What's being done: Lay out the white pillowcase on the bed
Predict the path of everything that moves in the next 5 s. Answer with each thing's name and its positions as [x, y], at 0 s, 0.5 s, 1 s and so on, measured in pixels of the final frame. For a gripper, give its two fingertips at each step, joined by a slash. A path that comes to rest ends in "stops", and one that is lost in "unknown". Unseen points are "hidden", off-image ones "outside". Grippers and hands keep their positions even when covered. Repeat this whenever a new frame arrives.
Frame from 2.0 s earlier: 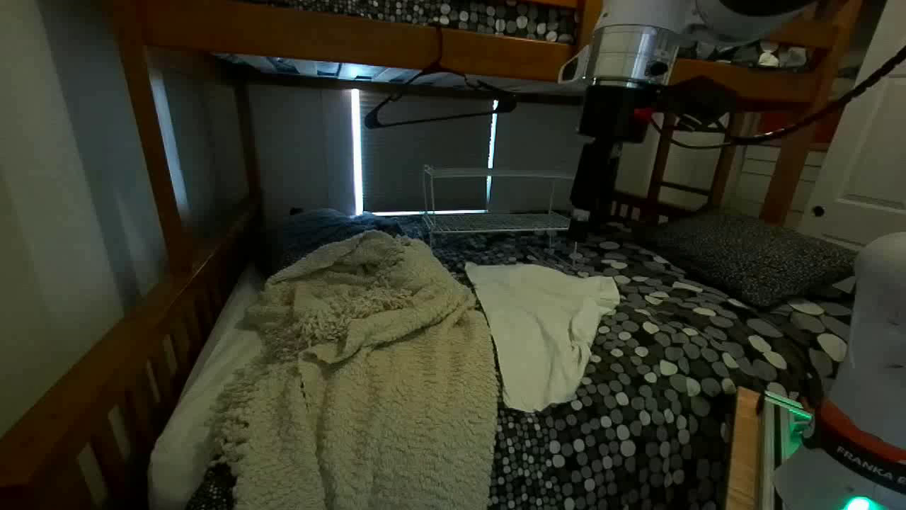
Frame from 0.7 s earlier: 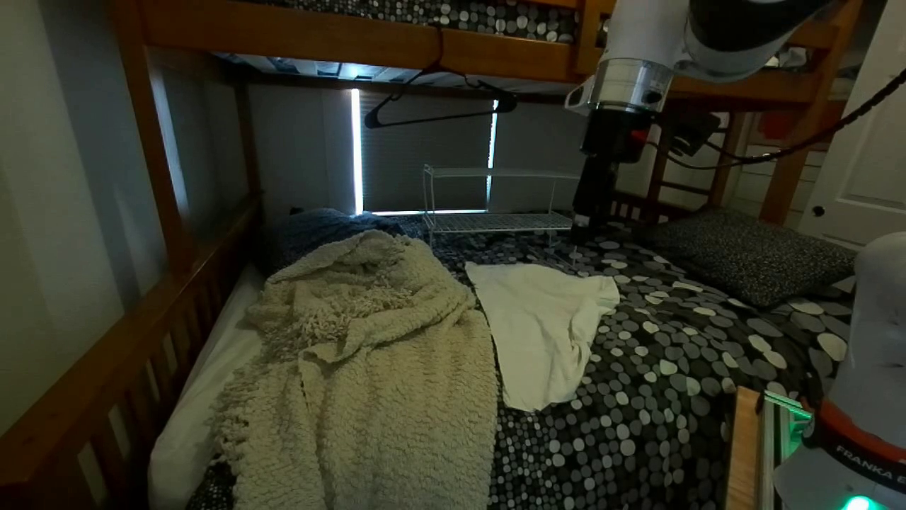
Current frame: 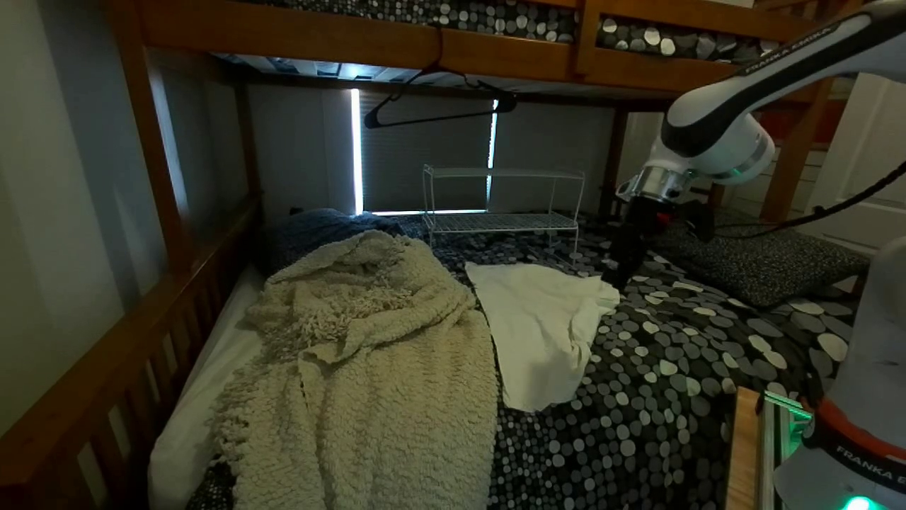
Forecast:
gripper: [615, 289]/[606, 283] [647, 311]/[634, 304] [644, 310]/[629, 302] [625, 304]/[607, 295] [600, 327]/[579, 316] [598, 348]/[574, 337] [576, 334]/[557, 318] [579, 318]/[563, 297] [577, 308]/[558, 288] [600, 324]/[574, 308] [592, 327]/[568, 313]

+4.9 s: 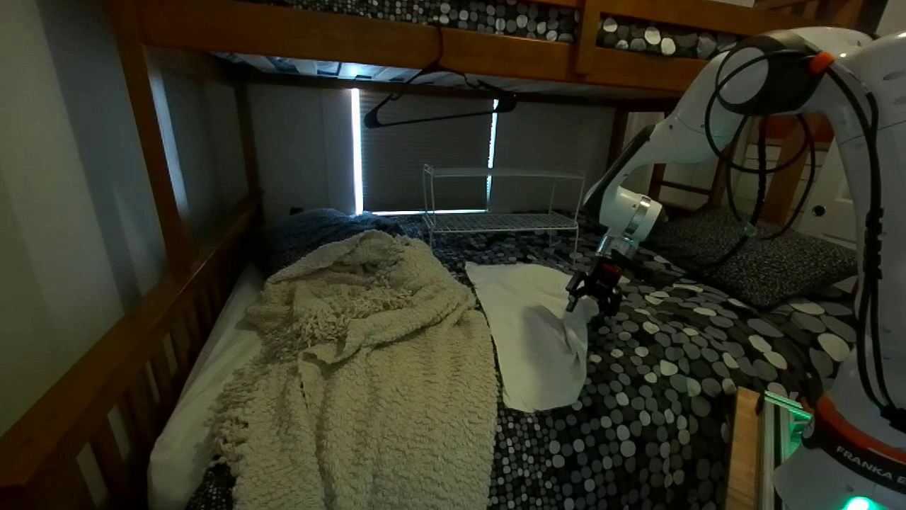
gripper: [595, 327]/[571, 313] [576, 326]/[560, 317] [571, 326]/[569, 324] [581, 314]/[580, 313] [566, 285]/[565, 285] [565, 285]/[564, 284] [563, 286]/[562, 286] [552, 301]/[551, 301] [532, 316]/[531, 316] [526, 307]/[510, 309] [542, 276]/[512, 276]

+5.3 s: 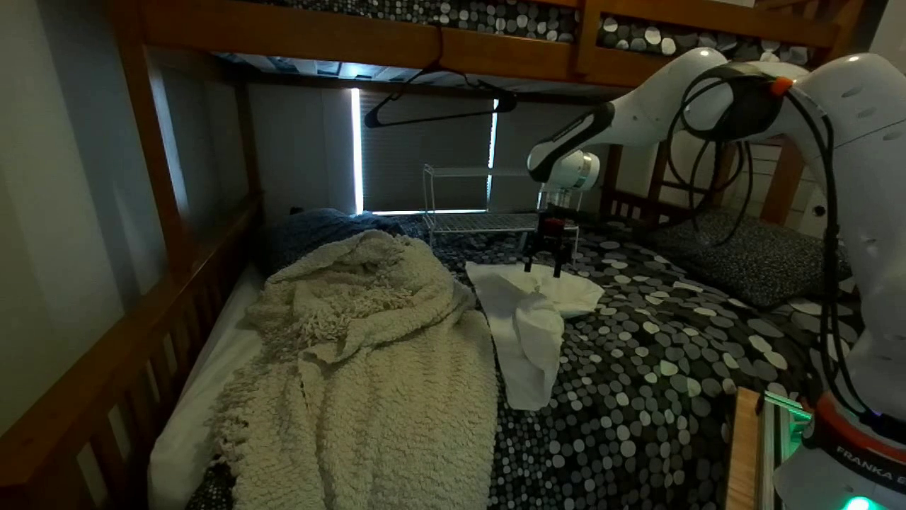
gripper: [555, 277]/[528, 273] [570, 287]/[548, 280] [567, 295]/[544, 289] [565, 311]/[543, 307] [563, 316]/[543, 315] [558, 315]/[541, 313] [557, 320]/[546, 318] [561, 317]/[552, 315] [564, 315]/[558, 314] [560, 313]/[556, 312] [557, 313]/[556, 313]

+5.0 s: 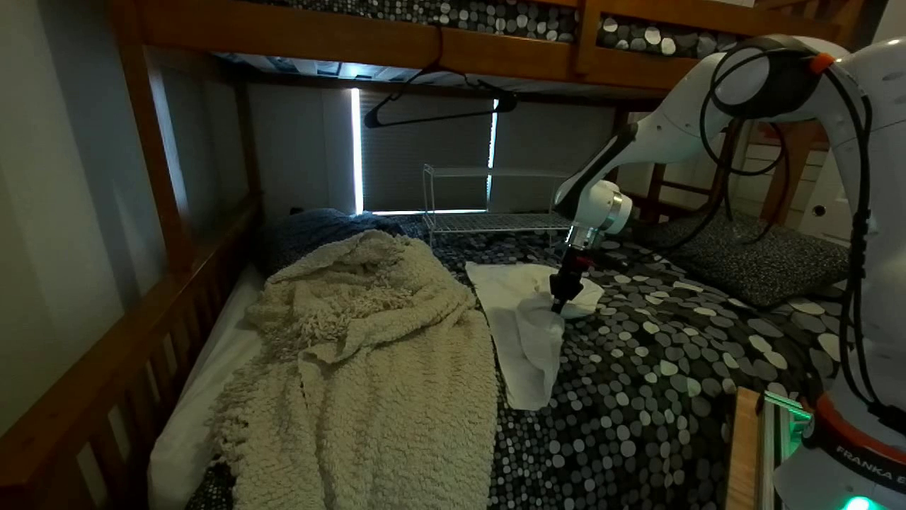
white pillowcase: [528, 322] [530, 323] [535, 326] [549, 329] [563, 333] [569, 336] [570, 339] stops
gripper: [557, 313]/[556, 313] [564, 317]/[564, 317] [607, 319]/[606, 319] [665, 323]/[664, 323] [707, 319]/[706, 319] [734, 318]/[733, 318] [742, 325]/[742, 325] [747, 330]/[744, 332] [699, 316]/[680, 324] [661, 282]/[632, 288] [622, 261]/[593, 259]

